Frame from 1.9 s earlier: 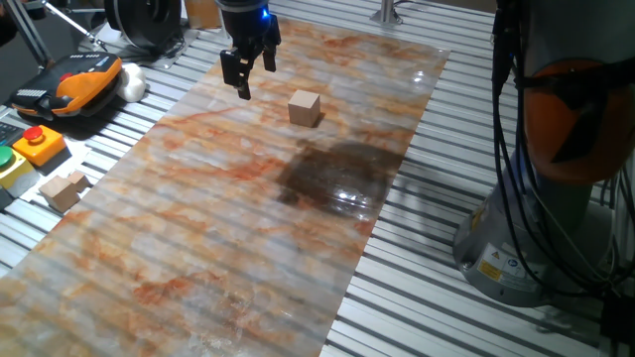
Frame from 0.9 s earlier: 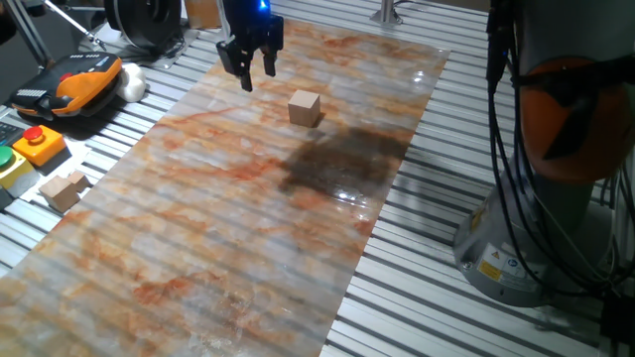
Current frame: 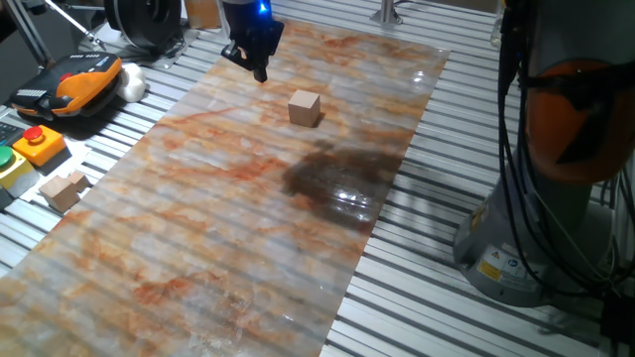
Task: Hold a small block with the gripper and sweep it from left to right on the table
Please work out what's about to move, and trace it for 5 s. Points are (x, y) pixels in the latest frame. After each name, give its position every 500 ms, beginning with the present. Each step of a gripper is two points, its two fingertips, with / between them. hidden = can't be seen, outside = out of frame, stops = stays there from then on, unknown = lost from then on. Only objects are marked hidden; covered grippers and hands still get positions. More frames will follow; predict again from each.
gripper: (261, 78)/(261, 78) (259, 76)/(259, 76) (260, 76)/(260, 76) (261, 76)/(261, 76) (261, 76)/(261, 76) (260, 76)/(260, 76) (260, 76)/(260, 76) (260, 76)/(260, 76) (268, 61)/(268, 61) (274, 53)/(274, 53) (274, 53)/(274, 53)

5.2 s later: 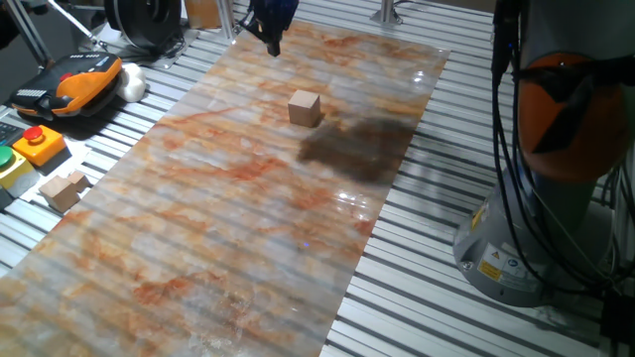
gripper: (274, 52)/(274, 52) (276, 53)/(281, 49) (278, 50)/(291, 40) (281, 50)/(289, 44) (286, 47)/(286, 47) (286, 47)/(286, 47) (281, 53)/(285, 49) (274, 68)/(286, 57) (277, 74)/(291, 60) (280, 85)/(295, 69) (283, 92)/(297, 76)

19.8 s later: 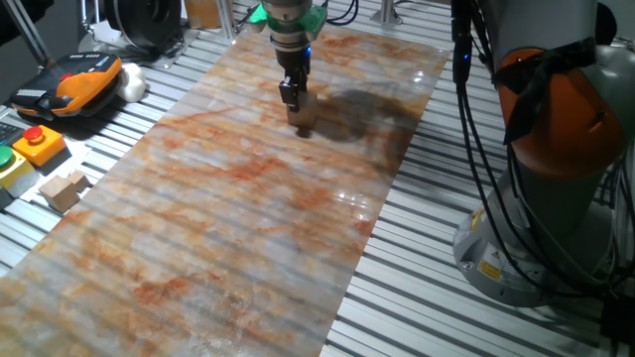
small wooden block: (302, 109) (301, 110) (300, 111) (299, 111) (297, 112) (295, 114) (293, 115) (292, 116) (290, 118) (288, 119) (287, 122)
gripper: (295, 109)/(302, 95) (294, 109)/(301, 95) (292, 111)/(300, 97) (291, 112)/(299, 98) (290, 113)/(298, 99) (287, 114)/(295, 100) (286, 116)/(294, 101) (284, 117)/(293, 103) (283, 119)/(292, 105) (281, 121)/(290, 106) (279, 122)/(288, 108)

